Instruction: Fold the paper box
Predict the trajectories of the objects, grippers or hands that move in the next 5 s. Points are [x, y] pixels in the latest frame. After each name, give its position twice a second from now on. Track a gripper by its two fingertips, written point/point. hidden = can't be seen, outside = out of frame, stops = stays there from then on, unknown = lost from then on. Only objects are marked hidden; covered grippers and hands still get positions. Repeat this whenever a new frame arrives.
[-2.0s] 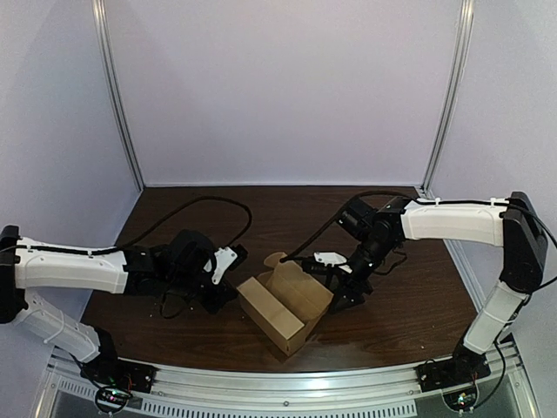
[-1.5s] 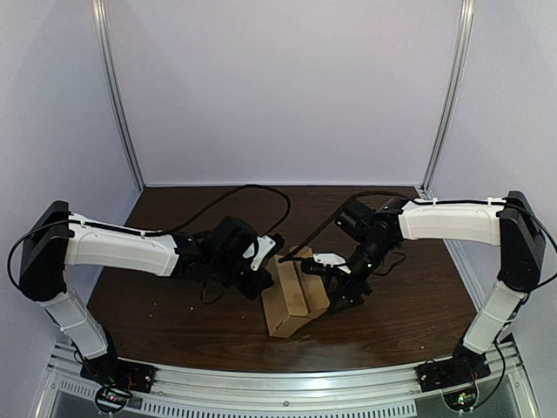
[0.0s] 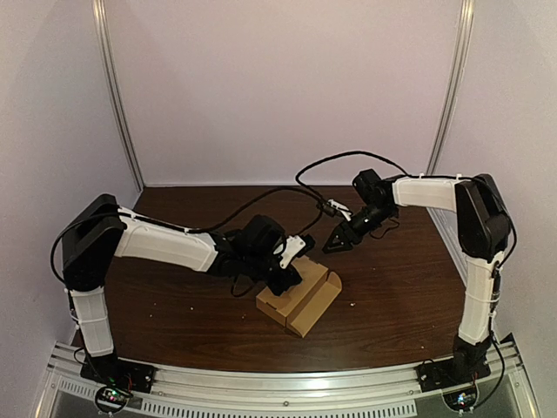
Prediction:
brown cardboard box: [298, 296] [298, 296] [295, 315] [322, 311] [332, 308] [334, 307] [325, 304] [316, 301] [306, 298] stops
left gripper: [300, 282]/[301, 279] [277, 284]/[278, 281] [255, 310]/[256, 306] [291, 287]/[292, 283] [293, 287]/[293, 284] [278, 300]/[278, 296] [271, 303]/[272, 299] [265, 305]/[265, 302] [258, 307]/[259, 305] [262, 304]/[262, 301] [265, 301]/[265, 298]
right gripper: [325, 253]/[323, 250] [321, 265]/[319, 263] [332, 299]/[330, 296] [356, 268]/[353, 264] [375, 277]/[370, 266] [392, 307]/[385, 285] [377, 312]/[371, 288] [360, 316]/[355, 291] [343, 320]/[339, 293] [336, 321]/[335, 296] [333, 320]/[332, 297]

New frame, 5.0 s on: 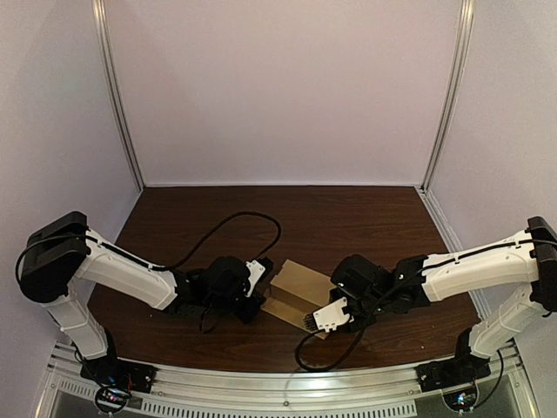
left gripper: [265, 301]/[265, 298] [265, 300]/[265, 297] [266, 300]/[267, 297] [266, 299]/[267, 296] [266, 298]/[266, 294] [265, 296]/[265, 293] [264, 295]/[264, 291] [262, 292]/[263, 289] [263, 291]/[264, 287] stops
right gripper: [333, 320]/[332, 297] [332, 320]/[331, 297] [329, 319]/[329, 297] [328, 319]/[328, 297] [327, 319]/[327, 297] [326, 318]/[326, 296] [324, 318]/[325, 296] stops

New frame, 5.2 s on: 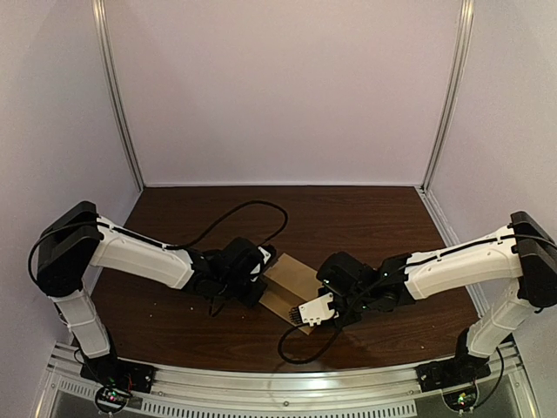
right gripper: [320, 317]/[321, 296] [319, 317]/[320, 295] [319, 317]/[319, 295] [319, 317]/[319, 295] [319, 316]/[319, 295] [319, 315]/[319, 294] [316, 314]/[317, 294] [314, 314]/[315, 293] [311, 314]/[313, 293] stops

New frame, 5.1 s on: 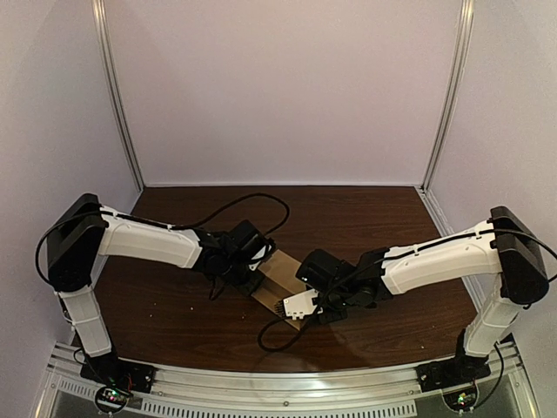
left gripper: [263, 279]/[264, 275] [265, 277]/[265, 274] [265, 276]/[265, 273] [265, 275]/[265, 272] [265, 274]/[265, 271] [264, 273]/[265, 270] [261, 273]/[262, 270] [258, 272]/[259, 269] stops

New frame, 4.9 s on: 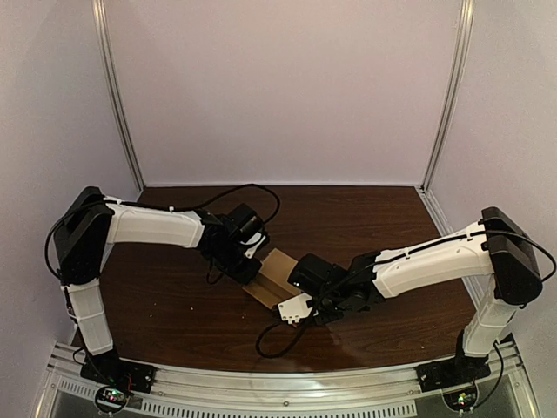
left gripper: [259, 268]/[260, 265] [261, 267]/[262, 264] [262, 265]/[264, 262] [265, 263]/[267, 260] [265, 262]/[267, 259] [251, 266]/[254, 264] [249, 276]/[250, 273] [246, 282]/[247, 278] stops

